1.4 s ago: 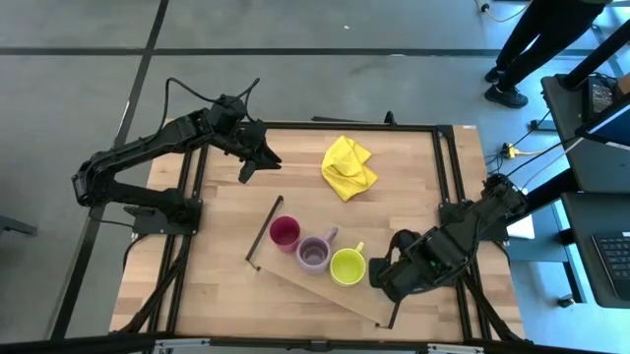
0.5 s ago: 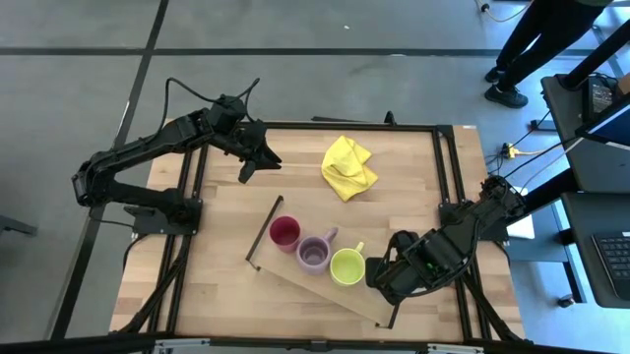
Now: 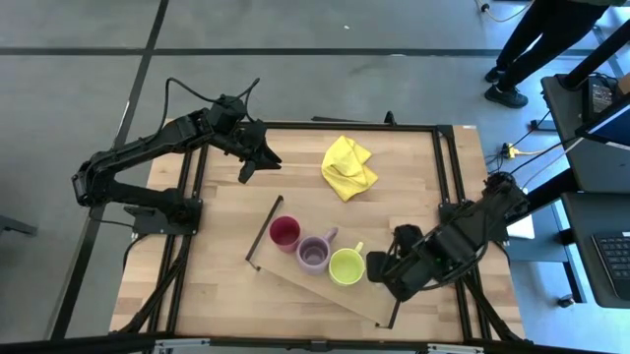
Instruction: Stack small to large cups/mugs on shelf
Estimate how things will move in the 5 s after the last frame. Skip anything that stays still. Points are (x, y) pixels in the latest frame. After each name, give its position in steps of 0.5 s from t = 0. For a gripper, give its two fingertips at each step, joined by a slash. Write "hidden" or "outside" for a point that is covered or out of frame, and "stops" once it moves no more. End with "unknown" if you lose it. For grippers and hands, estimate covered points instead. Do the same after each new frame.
clear plastic cup: (382, 278) (382, 278) (382, 278) (382, 278) (382, 278) (383, 278) (384, 280) (385, 281) (384, 284) (384, 288) (381, 291)
robot's right gripper: (390, 275)/(401, 275) (391, 268)/(398, 268) (381, 253)/(381, 253) (376, 267)/(376, 267) (373, 273)/(373, 273) (369, 270)/(369, 270) (373, 266)/(374, 266) (381, 264)/(381, 264) (393, 259)/(393, 259) (392, 258)/(392, 258) (395, 264)/(395, 263)

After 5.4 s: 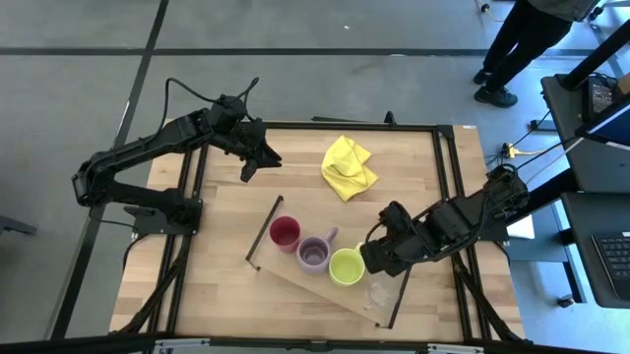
robot's right gripper: (382, 253)/(387, 251) (378, 281)/(379, 280) (380, 309)/(380, 309) (368, 323)/(368, 323) (370, 317)/(370, 317) (385, 292)/(385, 292) (393, 286)/(400, 283) (395, 284)/(402, 282) (398, 283)/(401, 282) (400, 285)/(400, 285) (402, 289)/(402, 289)

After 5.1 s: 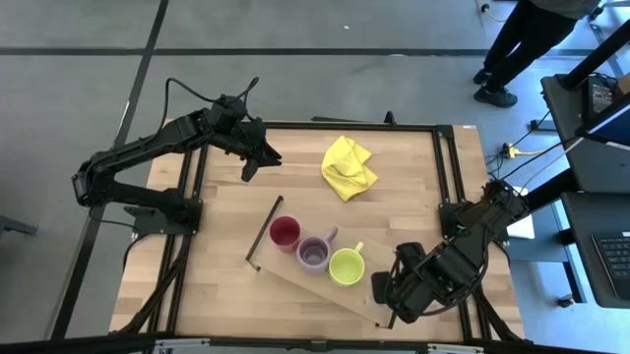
robot's right gripper: (403, 291)/(403, 291) (400, 281)/(400, 281) (400, 282)/(401, 282) (392, 278)/(400, 276) (398, 279)/(405, 278) (395, 283)/(402, 283) (397, 286)/(403, 285) (399, 284)/(400, 284) (389, 271)/(389, 270) (387, 268)/(387, 268) (390, 273)/(391, 273)

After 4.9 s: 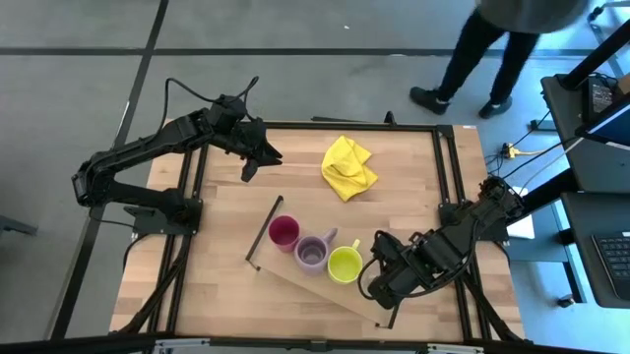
robot's right gripper: (391, 273)/(391, 273) (389, 275)/(392, 270) (377, 266)/(382, 263) (385, 322)/(386, 322) (389, 320)/(389, 320) (395, 310)/(395, 310) (391, 306)/(392, 306) (388, 308)/(388, 308) (385, 300)/(385, 300) (388, 301)/(388, 301) (393, 304)/(393, 304)

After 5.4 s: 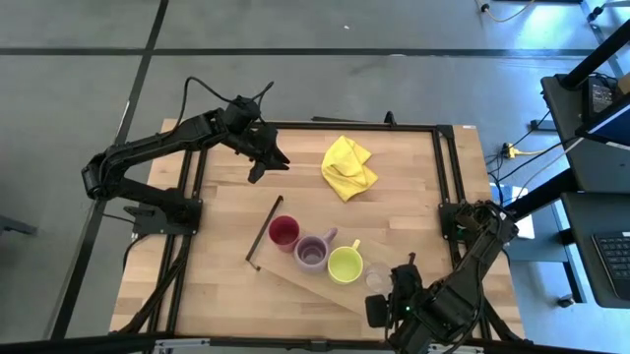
robot's left gripper: (289, 164)/(289, 169) (289, 164)/(289, 169) (290, 163)/(289, 168) (292, 171)/(291, 176) (296, 179)/(294, 184) (296, 185)/(292, 190) (296, 181)/(291, 186) (296, 171)/(292, 175) (296, 164)/(292, 168) stops
robot's right gripper: (392, 303)/(393, 303) (386, 293)/(387, 293) (388, 297)/(388, 297) (386, 301)/(386, 301) (384, 298)/(384, 298) (392, 290)/(392, 289) (400, 291)/(403, 291) (395, 287)/(398, 287) (391, 297)/(391, 297) (394, 290)/(394, 290) (399, 288)/(399, 288)

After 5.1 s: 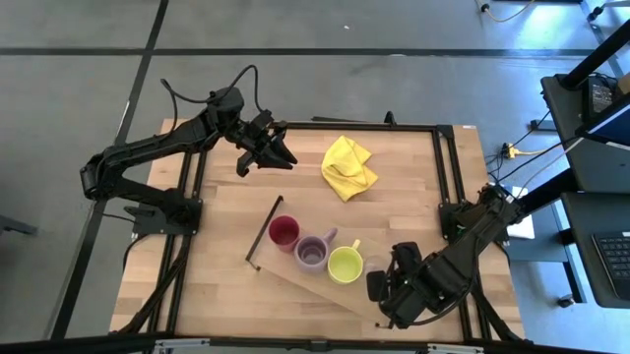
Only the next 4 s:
robot's right gripper: (397, 284)/(397, 284) (400, 277)/(400, 277) (398, 266)/(398, 266) (402, 256)/(406, 256) (387, 258)/(387, 258) (379, 270)/(379, 270) (383, 275)/(384, 275) (398, 284)/(398, 284) (393, 277)/(393, 276)

